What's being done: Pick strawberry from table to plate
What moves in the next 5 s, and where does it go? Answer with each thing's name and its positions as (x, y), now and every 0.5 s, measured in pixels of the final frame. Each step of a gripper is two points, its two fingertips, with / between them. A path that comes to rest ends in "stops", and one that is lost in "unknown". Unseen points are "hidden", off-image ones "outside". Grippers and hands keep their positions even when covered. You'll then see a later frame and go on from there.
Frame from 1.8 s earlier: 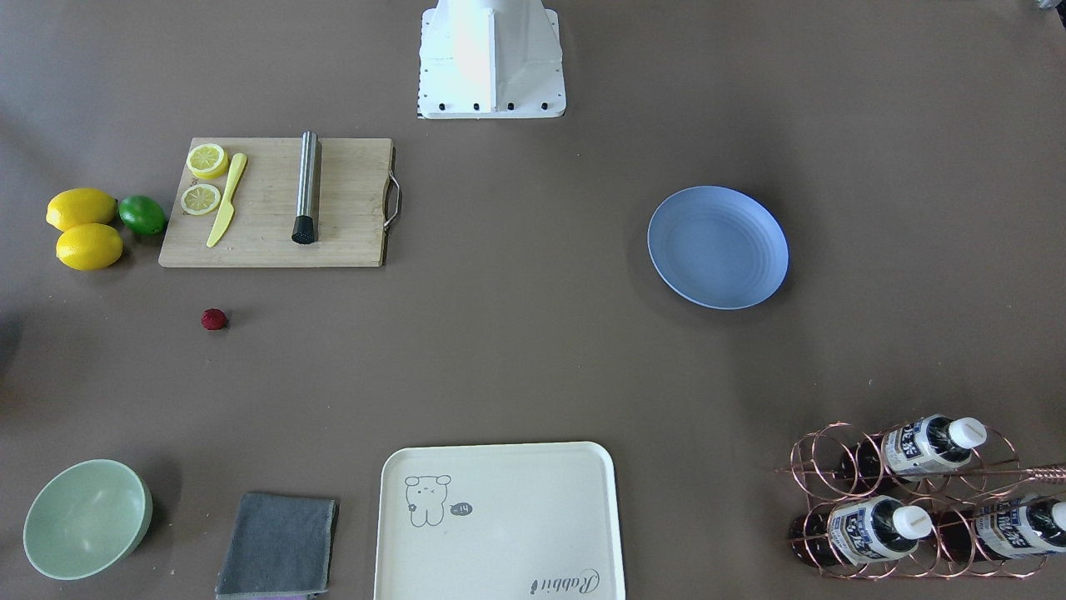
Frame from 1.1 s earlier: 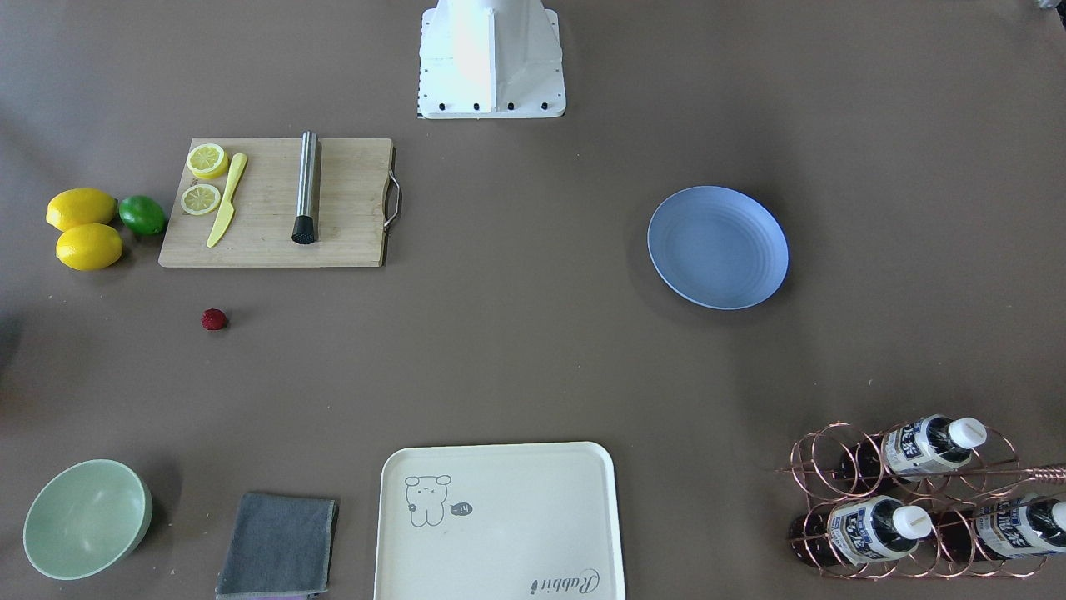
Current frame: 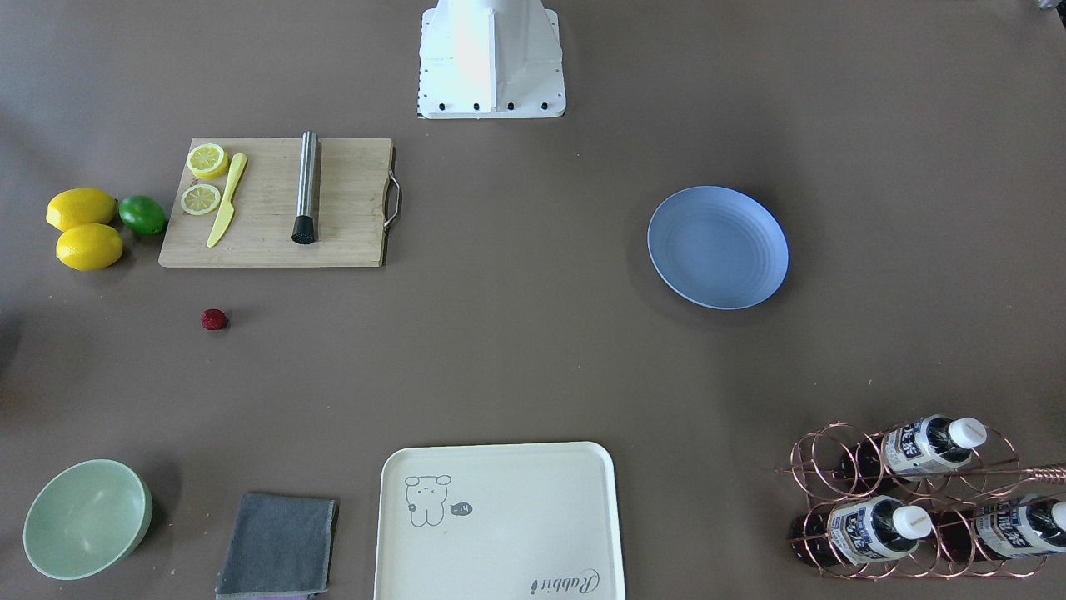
blue plate: (718, 247) (718, 247) (718, 247) (718, 247) (718, 247) (716, 247) (710, 247) (704, 248) (673, 258) (586, 289) (527, 307)
robot's left gripper: outside outside outside/(1060, 226) (1012, 259)/(954, 239) (887, 257)/(837, 241) (816, 254)/(770, 240) (789, 258)/(758, 250) (775, 266)/(759, 261) (724, 274)/(723, 273) (636, 315)/(634, 314) (585, 312)/(583, 311)

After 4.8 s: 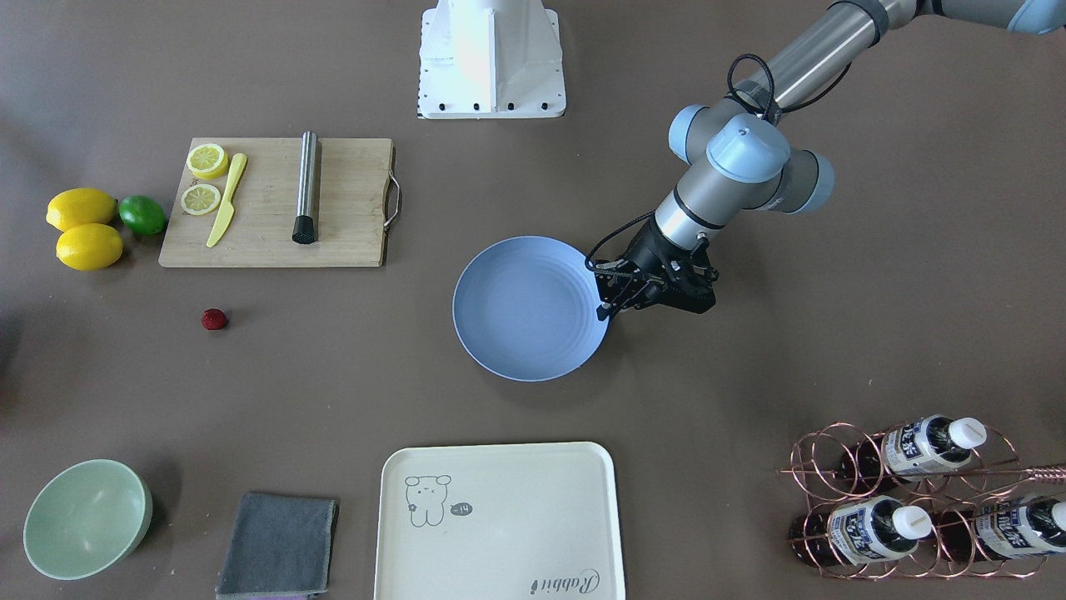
blue plate: (531, 308) (519, 304) (506, 299) stops
robot's left gripper: (602, 317)/(600, 317) (574, 306)/(570, 306) (648, 319)/(603, 306) (832, 317)/(779, 295) (1037, 309)/(972, 280) outside outside stops
robot's right gripper: outside outside outside outside outside outside (63, 306)/outside (205, 333)/(146, 325) (231, 334)/(174, 327) stops

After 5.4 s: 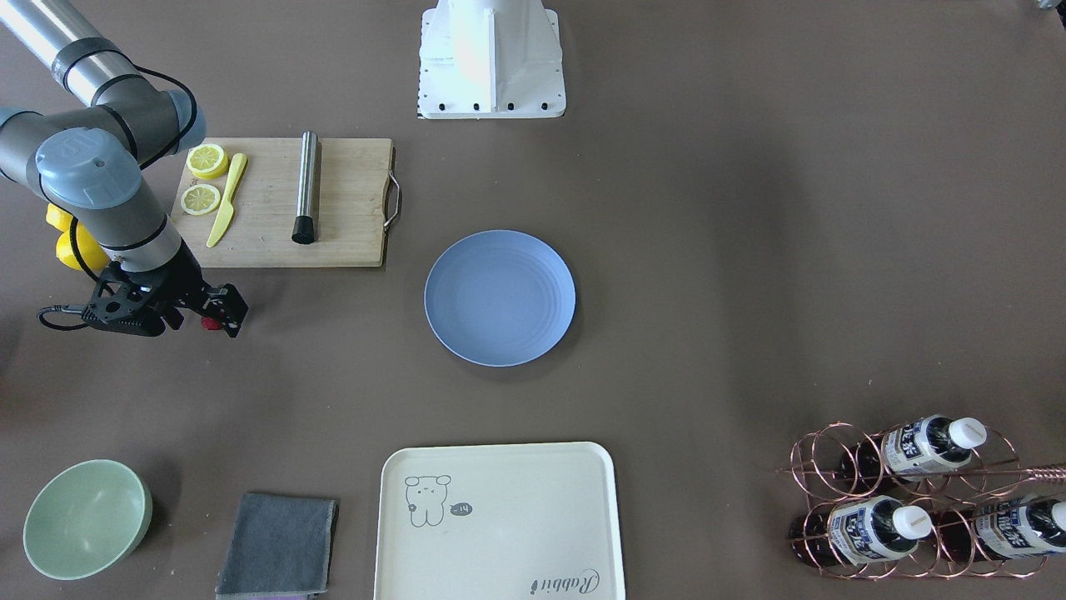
red strawberry: (213, 318) (223, 312) (233, 306) (287, 302) (352, 298) (413, 293) (473, 288) (494, 290) hidden hidden (495, 292)
robot's right gripper: (235, 331)/(184, 324) (238, 327)/(200, 322) (242, 315)/(223, 313) (280, 311)/(261, 306) (381, 305)/(364, 296) (482, 307)/(467, 297) (499, 296)/(484, 287) (500, 294)/(485, 285) (505, 303)/(473, 285) (478, 327)/(428, 301) (320, 363)/(259, 342)

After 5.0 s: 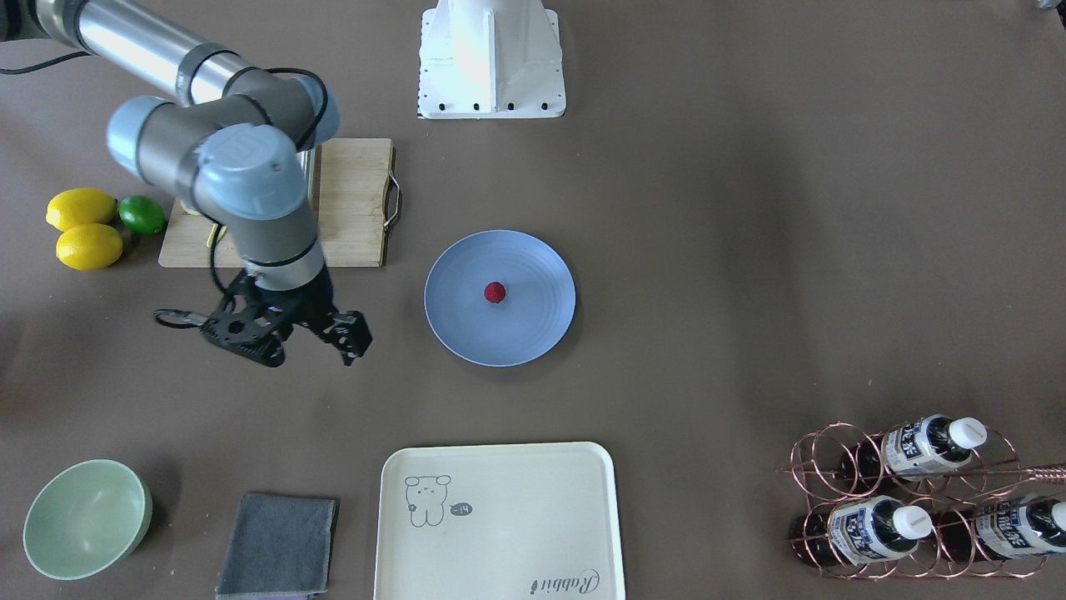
robot's right gripper: (341, 359)/(281, 337) (102, 366)/(25, 359) outside outside outside outside outside outside outside stops

